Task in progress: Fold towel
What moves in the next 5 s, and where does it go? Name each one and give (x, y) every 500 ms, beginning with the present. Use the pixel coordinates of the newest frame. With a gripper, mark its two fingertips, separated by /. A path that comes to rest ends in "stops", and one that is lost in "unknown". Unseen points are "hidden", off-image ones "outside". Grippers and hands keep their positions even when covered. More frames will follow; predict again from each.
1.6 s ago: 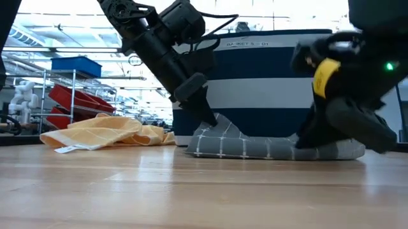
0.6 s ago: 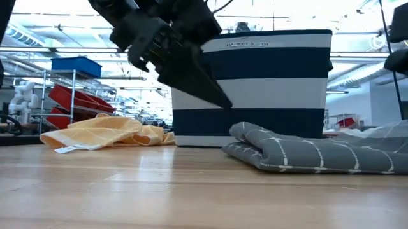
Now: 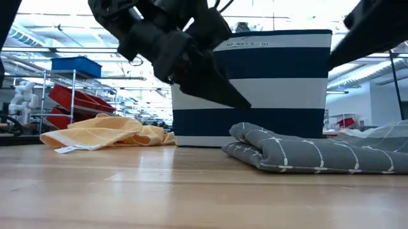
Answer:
gray checked towel: (335, 151) (346, 153) (357, 155) (366, 156) (374, 155) (381, 154) (377, 154) (390, 156) stops
robot's left gripper: (250, 107)/(245, 105) (253, 129)/(250, 130) (245, 142)/(244, 144) (244, 147)/(237, 147) stops
robot's right gripper: (336, 57)/(327, 64) (301, 128)/(296, 125) (354, 179)/(337, 171) outside outside outside outside outside outside outside outside

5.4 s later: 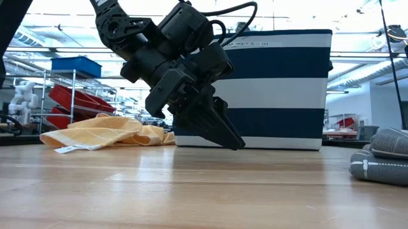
gray checked towel: (391, 158) (382, 160) (382, 160) (379, 155) (376, 151) (363, 148) (363, 148) (364, 148) (366, 148) (372, 146) (375, 145)
robot's left gripper: (243, 147)/(236, 148) (243, 147)/(236, 148) (242, 148)/(235, 149) (242, 148)/(235, 149) (243, 148)/(235, 149) (242, 148)/(234, 149) (242, 148)/(234, 149) (239, 152)/(230, 153) (233, 157)/(223, 159) stops
robot's right gripper: outside outside outside outside outside outside outside/(404, 115) (333, 123)/(327, 119) (344, 158)/(337, 152) (374, 163)/(365, 155) (377, 155)/(367, 147)

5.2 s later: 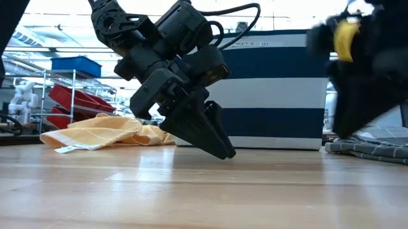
yellow checked towel: (107, 133) (107, 133) (107, 133) (107, 133) (107, 133) (107, 133) (108, 133) (111, 134) (99, 113) (70, 92) (58, 95)
robot's left gripper: (233, 156)/(223, 157) (193, 121)/(184, 123) (119, 133)/(109, 138) (124, 125)/(116, 132) (98, 133)/(90, 135) (97, 144)/(90, 147) (98, 154)/(94, 157) (102, 152)/(102, 152) (87, 66)/(86, 65) outside outside
robot's right gripper: (340, 135)/(333, 130) (287, 102)/(283, 101) (285, 99)/(281, 99) (290, 96)/(285, 95) (288, 95)/(283, 95) (285, 92)/(281, 92) (284, 91)/(280, 91) (284, 91)/(280, 91) (250, 72)/(247, 71) (191, 78)/(191, 76) (130, 98)/(131, 98)

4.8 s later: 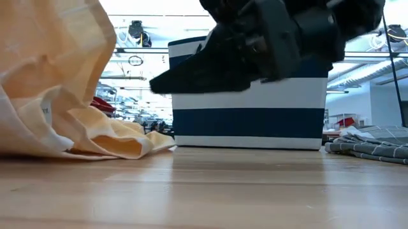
yellow checked towel: (57, 95) (59, 93) (62, 91) (64, 89) (67, 89) (68, 88) (68, 88) (73, 89) (113, 95) (218, 78) (275, 78)
robot's right gripper: (153, 86)/(153, 88) (83, 114)/(91, 112) (64, 138)/(77, 133) (63, 136)/(76, 131) (68, 134)/(75, 132) (66, 145)/(77, 139) (75, 149)/(77, 147) (113, 124)/(113, 123) (182, 34)/(182, 34) outside outside

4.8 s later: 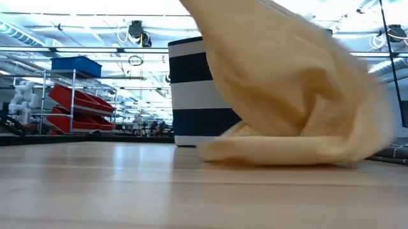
yellow checked towel: (293, 80) (247, 76) (219, 72) (218, 70) (224, 71) (217, 73) (207, 77) (208, 85) (214, 97) (228, 113) (225, 135)
robot's left gripper: outside outside outside outside outside outside outside outside outside (119, 17)/(119, 17) (145, 78)/(145, 79)
robot's right gripper: outside outside outside outside outside outside outside outside outside (355, 15)/(355, 15) (355, 84)/(355, 84)

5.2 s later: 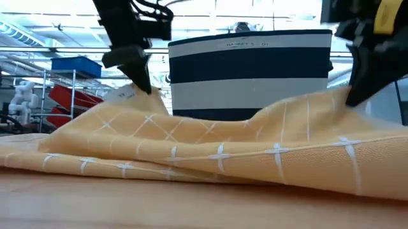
yellow checked towel: (220, 145) (217, 150) (217, 151) (217, 151) (217, 151) (216, 151) (215, 151) (217, 153) (218, 154) (222, 142) (228, 122)
robot's left gripper: (149, 93)/(149, 93) (160, 96)/(159, 101) (156, 98)/(152, 102) (111, 88)/(87, 83) (56, 118)/(17, 115) outside outside outside outside outside outside
robot's right gripper: (349, 103)/(349, 103) (341, 116)/(339, 105) (354, 105)/(345, 96) outside outside outside outside outside outside outside outside

